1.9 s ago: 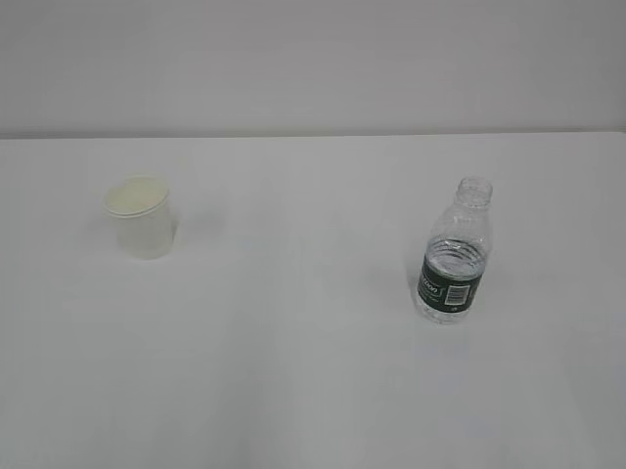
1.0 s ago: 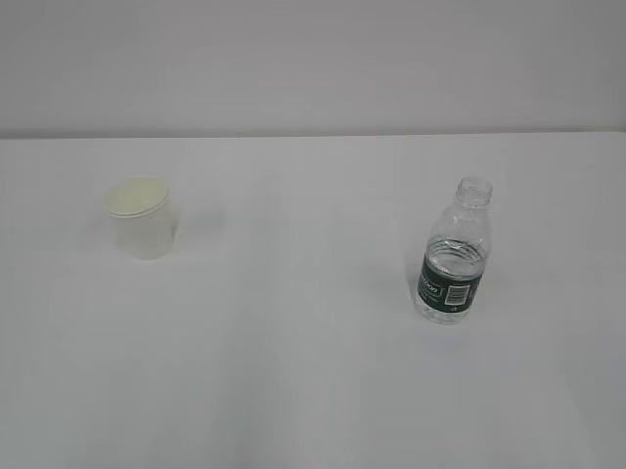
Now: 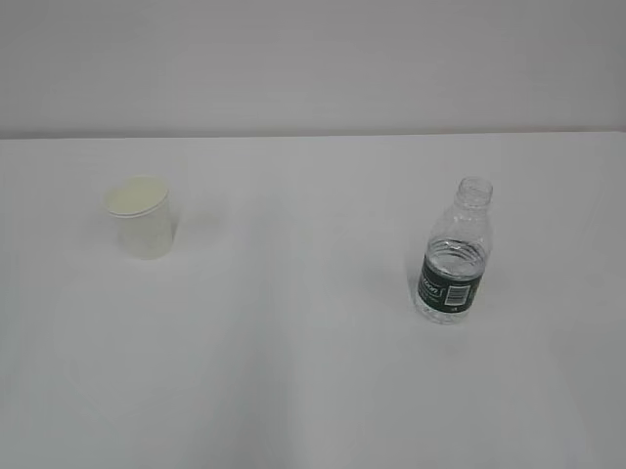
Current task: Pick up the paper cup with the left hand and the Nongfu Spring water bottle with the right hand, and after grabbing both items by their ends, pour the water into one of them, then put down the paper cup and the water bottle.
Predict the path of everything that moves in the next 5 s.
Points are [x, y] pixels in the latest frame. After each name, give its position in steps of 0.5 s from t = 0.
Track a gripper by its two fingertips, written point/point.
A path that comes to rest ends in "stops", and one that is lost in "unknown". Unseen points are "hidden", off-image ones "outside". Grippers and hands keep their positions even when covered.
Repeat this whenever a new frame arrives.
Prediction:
robot's left gripper: outside outside outside outside outside outside outside outside/[17, 64] outside/[27, 58] outside/[37, 87] [49, 106]/[91, 111]
robot's right gripper: outside outside outside outside outside outside outside [593, 36]/outside [574, 84]/[622, 81] [546, 170]/[591, 158] [537, 232]/[592, 215]

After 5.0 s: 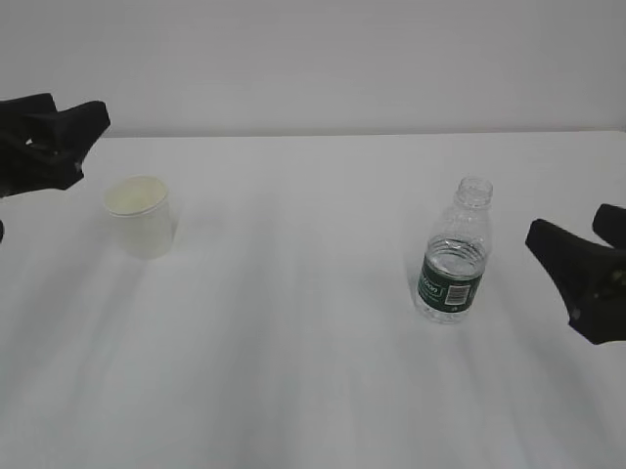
clear water bottle with green label: [455, 254] [455, 254] [455, 254] [455, 254] [455, 253] [453, 253] [448, 254] [449, 253] [451, 250] [455, 249] [470, 245]
robot's left gripper: [51, 108]/[94, 113] [57, 123]/[98, 130] [86, 220]/[123, 227] [94, 236]/[130, 246] [95, 237]/[131, 248] [95, 237]/[131, 248] [95, 237]/[132, 248] [95, 237]/[132, 248] [95, 237]/[132, 248] [96, 240]/[133, 251] [90, 238]/[127, 248]
robot's right gripper: [535, 238]/[589, 220] [494, 273]/[546, 256] [488, 299]/[539, 281] [466, 308]/[513, 290] [438, 304]/[483, 284] [419, 291]/[465, 271] [405, 289]/[449, 271] [405, 280]/[449, 263] [410, 278]/[444, 264] [413, 277]/[443, 265] [430, 279]/[461, 264]

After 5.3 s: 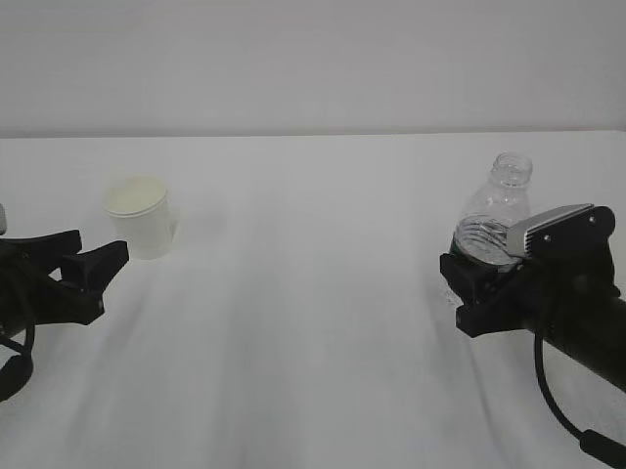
white paper cup: [140, 218] [140, 218] [140, 218] [140, 218] [140, 218] [140, 218] [140, 218] [143, 215] [157, 206] [193, 217] [275, 256]
clear water bottle with green label: [486, 236] [515, 220] [521, 210] [521, 210] [521, 210] [521, 210] [521, 210] [521, 210] [522, 210] [528, 221] [541, 251]
robot's left gripper: [78, 243]/[116, 250] [67, 226]/[118, 232] [103, 241]/[156, 249] [103, 240]/[155, 243] [114, 236]/[164, 238] [118, 221]/[167, 222] [123, 227]/[169, 227] [129, 226]/[162, 226] [144, 212]/[176, 216] [200, 227]/[224, 240] [283, 260]/[300, 285]
robot's right gripper: [445, 267]/[478, 252] [466, 249]/[502, 232] [468, 241]/[505, 224] [468, 242]/[505, 225] [468, 242]/[505, 225] [468, 242]/[505, 225] [468, 242]/[505, 225] [468, 242]/[505, 225] [469, 242]/[506, 224] [472, 247]/[508, 230] [489, 283]/[526, 266]

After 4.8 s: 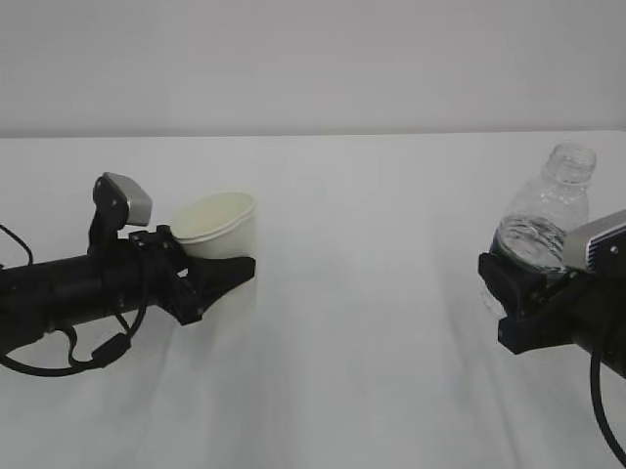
white paper cup: [219, 239] [311, 267] [342, 282] [348, 297] [349, 306] [380, 305] [401, 301] [409, 313] [419, 319] [424, 320] [429, 321]
clear water bottle with green label: [535, 234] [558, 253] [585, 250] [589, 253] [582, 251] [570, 246] [562, 244] [557, 240] [555, 237] [557, 235] [559, 232]
robot's left gripper: [227, 247]/[247, 265] [326, 270]/[343, 300] [349, 276]/[366, 307] [354, 296]/[368, 330] [355, 302]/[369, 336] [396, 299]/[411, 336] [397, 301]/[412, 337] [398, 306]/[413, 342] [414, 309]/[430, 348] [417, 312]/[433, 351] [421, 317]/[438, 356]
robot's right gripper: [484, 268]/[521, 251] [499, 289]/[537, 271] [527, 275]/[569, 255] [530, 279]/[572, 260] [523, 286]/[564, 269] [515, 282]/[555, 265] [515, 288]/[553, 266] [517, 272]/[553, 241] [531, 278]/[560, 239] [545, 270]/[570, 229] [549, 264]/[570, 220]

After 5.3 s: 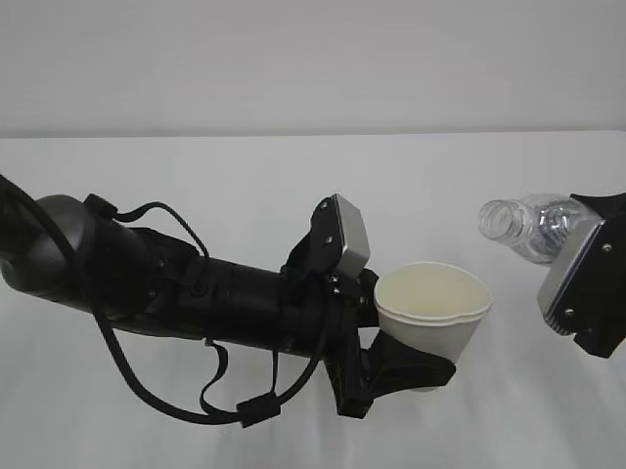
white paper cup: [431, 321] [433, 315] [440, 317] [450, 319] [454, 320] stops
robot's left gripper: [422, 317]/[439, 356] [425, 311]/[443, 349] [432, 311]/[450, 348] [446, 315]/[462, 355] [442, 322]/[458, 362] [447, 313]/[463, 352] [447, 314]/[464, 352] stops
robot's right gripper: [552, 250]/[573, 206] [554, 244]/[573, 199] [556, 235]/[574, 190] [558, 234]/[573, 189] [560, 231]/[573, 186] [560, 228]/[571, 183] [561, 224]/[571, 179] stops

